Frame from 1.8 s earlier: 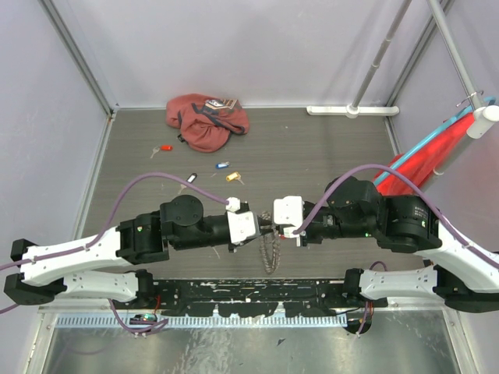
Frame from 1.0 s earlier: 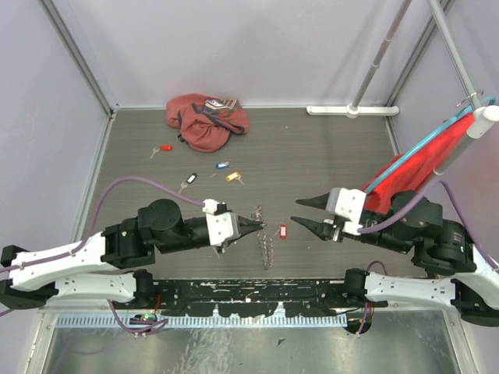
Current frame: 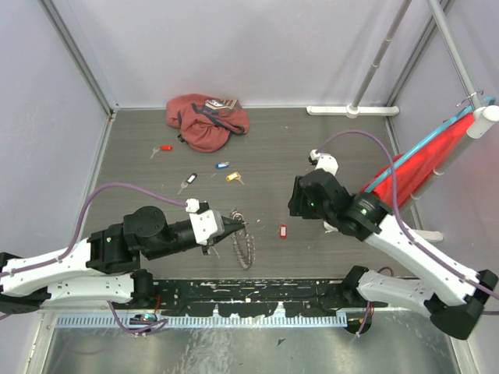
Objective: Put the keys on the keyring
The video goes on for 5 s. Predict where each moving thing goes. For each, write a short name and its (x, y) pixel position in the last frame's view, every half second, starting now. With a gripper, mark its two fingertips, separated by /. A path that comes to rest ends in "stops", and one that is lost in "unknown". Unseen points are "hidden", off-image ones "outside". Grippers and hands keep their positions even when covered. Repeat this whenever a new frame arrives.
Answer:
key with red tag: (281, 231) (281, 231) (281, 231) (281, 231) (281, 231) (281, 231) (281, 230) (281, 227) (273, 213) (268, 205) (264, 216)
robot's right gripper: (290, 206)/(305, 206) (278, 221)/(292, 216) (277, 225)/(287, 218) (276, 229)/(285, 221) (277, 230)/(284, 224) (278, 232)/(285, 226) (281, 229)/(282, 228) (279, 221)/(279, 221) (273, 207)/(273, 207) (272, 197)/(272, 197) (268, 210)/(268, 210)

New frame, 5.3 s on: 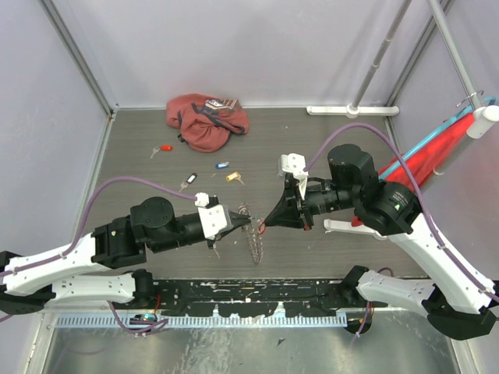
large metal keyring with small rings: (252, 233) (254, 233) (254, 234) (254, 234) (255, 233) (255, 233) (255, 232) (255, 232) (253, 225) (250, 215) (251, 212)
key with red tag: (261, 227) (262, 229) (261, 224) (261, 224) (262, 225) (262, 224) (262, 222) (262, 221) (263, 216) (265, 207) (261, 201)
robot's left gripper: (251, 218)/(251, 218) (252, 217)/(252, 217) (252, 219)/(252, 219) (252, 218)/(252, 218) (253, 218)/(253, 218) (253, 218)/(253, 218) (253, 217)/(253, 217) (253, 217)/(253, 217) (253, 217)/(253, 217) (249, 199)/(249, 199) (247, 190)/(247, 190)
robot's right gripper: (266, 222)/(266, 222) (264, 226)/(264, 226) (265, 220)/(265, 220) (265, 220)/(265, 220) (265, 222)/(265, 222) (265, 221)/(265, 221) (267, 217)/(267, 217) (266, 217)/(266, 217) (267, 216)/(267, 216) (269, 203)/(269, 203) (259, 193)/(259, 193)

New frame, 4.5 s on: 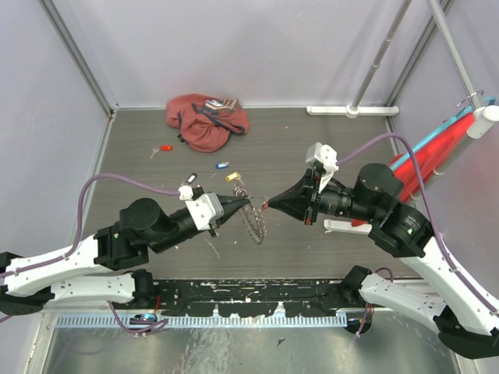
large metal keyring with small rings: (250, 214) (251, 212) (251, 209) (251, 209) (251, 209) (243, 208) (234, 207) stops
key with red tag: (265, 205) (261, 201) (257, 197) (257, 196) (257, 196) (258, 206) (260, 221) (269, 233) (273, 239) stops
robot's left gripper: (249, 198)/(249, 198) (247, 190)/(247, 190) (247, 190)/(247, 190) (247, 190)/(247, 190) (247, 190)/(247, 190) (246, 190)/(246, 190) (230, 188)/(230, 188) stops
robot's right gripper: (269, 201)/(269, 201) (258, 193)/(258, 193) (258, 192)/(258, 192) (259, 189)/(259, 189) (261, 189)/(261, 189) (266, 191)/(266, 191) (267, 214)/(267, 214) (273, 237)/(273, 237) (271, 234)/(273, 233) (269, 232)/(277, 229) (265, 237)/(275, 230)

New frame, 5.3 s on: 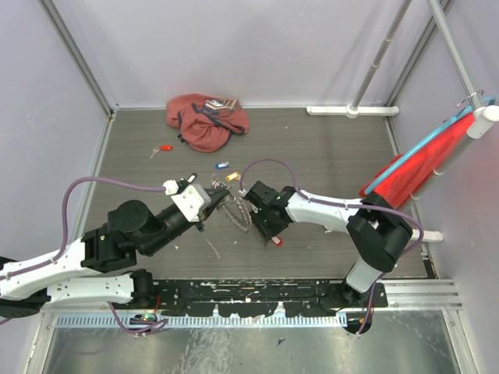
large metal keyring with small rings: (233, 206) (232, 207) (234, 207) (236, 209) (241, 215) (243, 215) stops
key with red tag: (274, 240) (274, 240) (273, 231) (271, 218) (265, 211) (256, 206) (251, 202) stops
robot's left gripper: (228, 189)/(228, 189) (228, 189)/(228, 189) (228, 189)/(228, 189) (229, 189)/(229, 189) (237, 198)/(237, 198) (239, 197)/(239, 197) (243, 197)/(243, 197) stops
robot's right gripper: (267, 239)/(275, 234) (269, 238)/(273, 235) (272, 234)/(272, 234) (272, 211)/(272, 211) (270, 206)/(270, 206) (259, 203)/(259, 203) (253, 198)/(253, 198) stops

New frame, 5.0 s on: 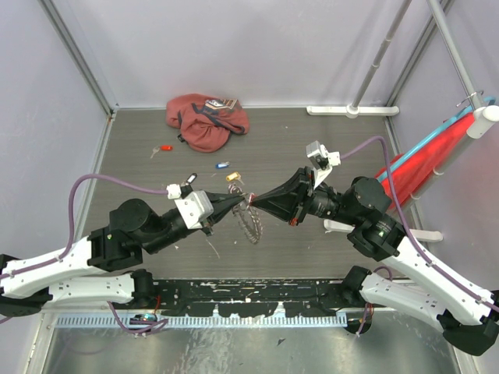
large metal keyring with small rings: (246, 213) (247, 213) (248, 214) (250, 219) (253, 224) (254, 226) (258, 231) (254, 231) (253, 232) (253, 236) (252, 232)
key with red tag: (250, 199) (250, 199) (253, 200) (268, 195) (284, 189) (285, 187) (285, 196) (276, 207) (270, 214) (269, 216) (267, 217)
robot's left gripper: (243, 195)/(243, 195) (244, 195)/(244, 195) (244, 196)/(244, 196) (243, 195)/(243, 195) (252, 208)/(252, 208) (255, 214)/(255, 214) (256, 216)/(256, 216) (247, 210)/(247, 210) (251, 217)/(251, 217) stops
robot's right gripper: (253, 200)/(253, 200) (253, 198)/(253, 198) (256, 198)/(256, 198) (276, 187)/(276, 187) (287, 183)/(287, 183) (289, 180)/(289, 180) (287, 190)/(287, 190) (275, 208)/(275, 208) (274, 209)/(274, 209) (274, 209)/(274, 209) (269, 214)/(269, 214)

